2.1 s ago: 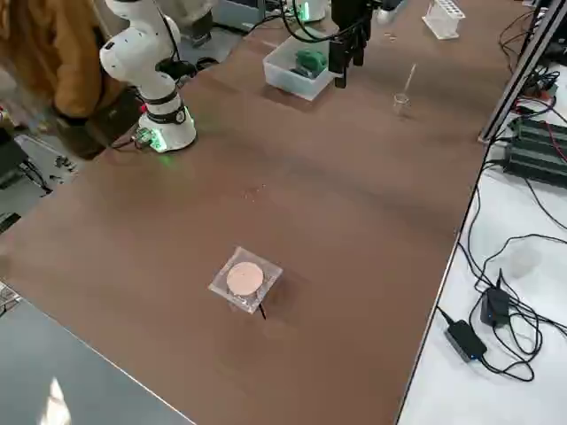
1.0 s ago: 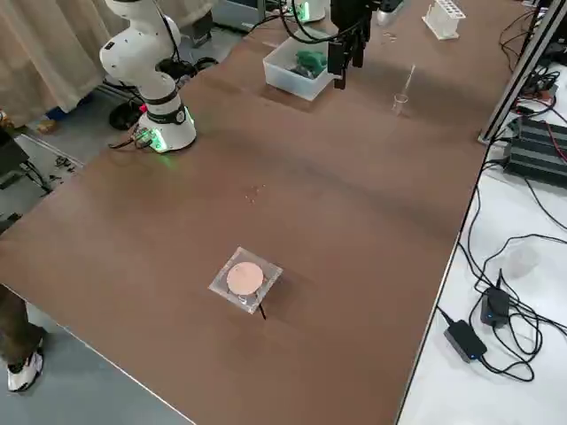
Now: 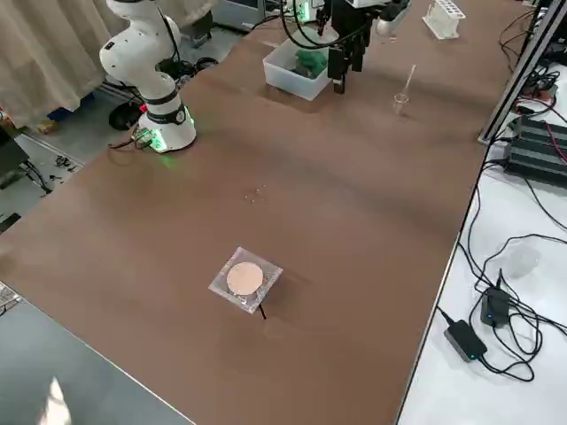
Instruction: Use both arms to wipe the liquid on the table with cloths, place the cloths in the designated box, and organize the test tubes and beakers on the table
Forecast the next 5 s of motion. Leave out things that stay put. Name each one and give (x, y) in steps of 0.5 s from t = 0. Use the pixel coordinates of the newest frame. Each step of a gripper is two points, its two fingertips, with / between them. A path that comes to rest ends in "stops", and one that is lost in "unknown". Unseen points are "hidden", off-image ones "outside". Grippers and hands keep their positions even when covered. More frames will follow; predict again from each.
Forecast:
green cloth: (311, 61) (311, 61) (311, 62) (314, 56) (323, 40) (342, 25) (374, 9) (381, 13) (382, 22) (383, 30) (384, 36)
robot's left gripper: (324, 31)/(336, 24) (310, 48)/(321, 43) (311, 54)/(323, 48) (316, 58)/(319, 56) (330, 47)/(330, 46) (352, 15)/(353, 14) outside (381, 7)/(382, 7) (384, 30)/(385, 30) (387, 28)/(387, 27) (390, 15)/(390, 15)
robot's right gripper: (340, 91)/(356, 70) (340, 90)/(355, 70) (358, 71)/(369, 54) (348, 83)/(359, 68) (328, 85)/(341, 72) (320, 63)/(332, 52) (301, 40)/(313, 30) (298, 71)/(308, 62) (298, 82)/(307, 74) (298, 84)/(306, 77) (303, 82)/(304, 81)

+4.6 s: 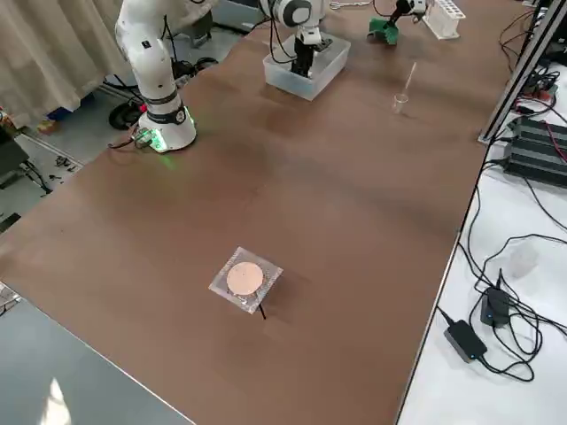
green cloth: (384, 32) (385, 37) (385, 41) (386, 46) (386, 53) (387, 42) (389, 27) (387, 19) (381, 19) (375, 19) (359, 20)
grey and green cloth: (301, 73) (309, 68) (316, 62) (323, 56) (320, 121) (303, 152) (284, 173) (273, 184) (276, 179) (278, 175) (268, 184)
robot's left gripper: (387, 25)/(388, 25) (390, 14)/(390, 14) (385, 26)/(385, 26) (381, 44)/(381, 43) (374, 48)/(374, 48) (378, 33)/(378, 33) (389, 17)/(389, 16) (392, 14)/(392, 14) (386, 39)/(386, 39) (386, 28)/(386, 27) outside
robot's right gripper: (299, 84)/(306, 78) (303, 82)/(304, 81) (314, 53)/(315, 52) (332, 56)/(333, 55) (333, 119)/(334, 117) (311, 172)/(312, 170) (288, 186)/(289, 184) (269, 193)/(270, 191) (250, 208)/(251, 206) (277, 184)/(278, 182) (288, 176)/(289, 174)

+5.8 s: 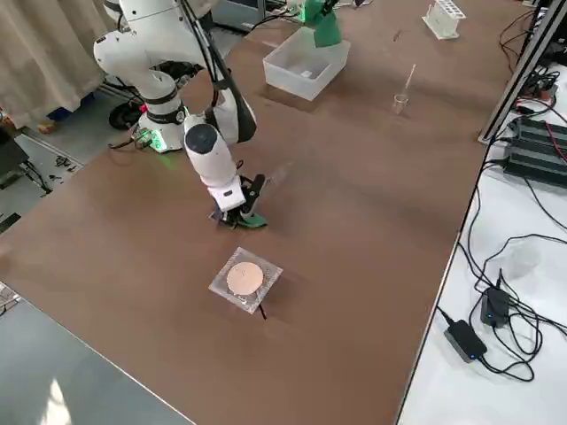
green cloth: (322, 23) (318, 45) (315, 58) (315, 58) (315, 58) (315, 58) hidden hidden (315, 58) stops
grey and green cloth: (239, 216) (259, 191) (269, 181) (264, 196) (258, 211) (270, 209) (307, 181) (325, 133) (330, 74) (324, 64) (314, 67)
robot's left gripper: (326, 11)/(328, 8) (332, 12)/(337, 7) (382, 23)/(382, 21) (401, 38)/(401, 37) (418, 45)/(418, 44) (420, 51)/(419, 51) (419, 62)/(418, 62) (415, 65)/(414, 65) stops
robot's right gripper: (241, 218)/(242, 216) (256, 200)/(257, 198) (289, 166)/(290, 164) (285, 180)/(286, 177) (253, 219)/(254, 217) (278, 214)/(279, 211) (318, 181)/(319, 178) (341, 123)/(342, 121) (344, 69)/(345, 67) (324, 30)/(326, 28) (301, 40)/(302, 38)

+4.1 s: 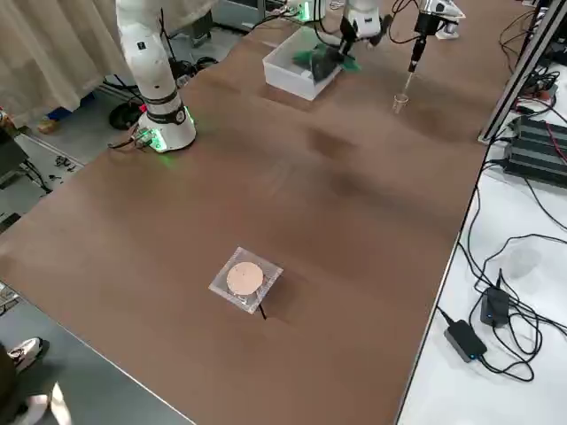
grey and green cloth: (331, 62) (322, 65) (312, 67) (303, 70) stops
glass test tube: (407, 86) (407, 86) (407, 85) (408, 85) (408, 62) (408, 48) hidden hidden hidden hidden hidden
robot's left gripper: (415, 66)/(415, 65) (414, 66)/(414, 66) (415, 66)/(415, 65) (417, 62)/(416, 62) (417, 39)/(417, 39) (425, 4)/(426, 3) outside outside outside outside outside
robot's right gripper: (341, 59)/(342, 57) (316, 27)/(317, 26) (301, 43)/(302, 42) (302, 47)/(310, 41) (315, 43)/(329, 33) (345, 70)/(355, 52) (343, 116)/(346, 92) (385, 90)/(377, 71) (408, 95)/(393, 75) (413, 99)/(395, 83) (407, 112)/(386, 100)

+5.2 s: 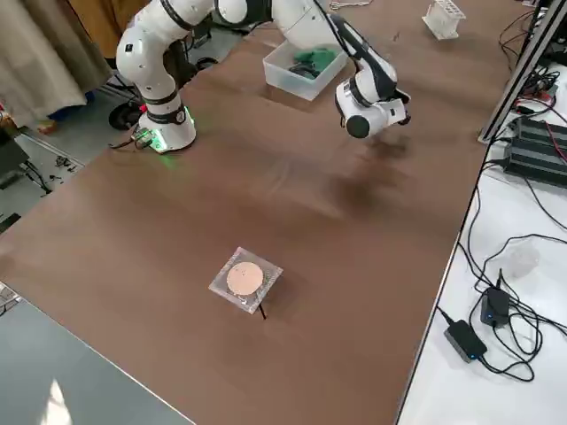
robot's right gripper: (406, 112)/(385, 101) (405, 116)/(384, 107) (407, 115)/(386, 106) (406, 109)/(386, 100) (408, 107)/(388, 98) (408, 104)/(391, 97) (405, 103)/(396, 98) (413, 101)/(403, 97) (423, 107)/(412, 103) (430, 122)/(418, 116) (413, 146)/(399, 139)

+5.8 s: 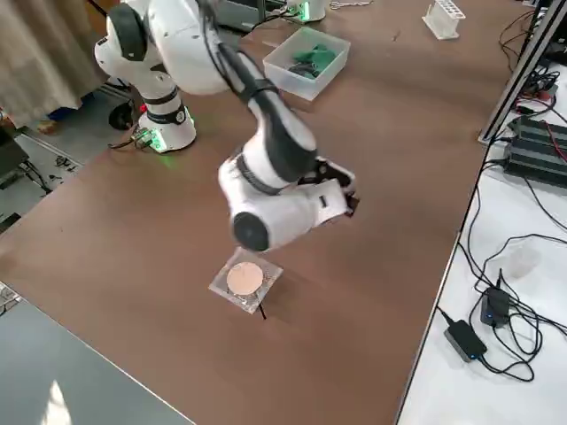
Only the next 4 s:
robot's right gripper: (353, 193)/(337, 184) (301, 230)/(287, 218) (274, 247)/(261, 233) (259, 261)/(248, 246) (255, 262)/(243, 246) (256, 270)/(236, 242) (243, 270)/(223, 243) (226, 272)/(206, 244) (249, 246)/(224, 218)

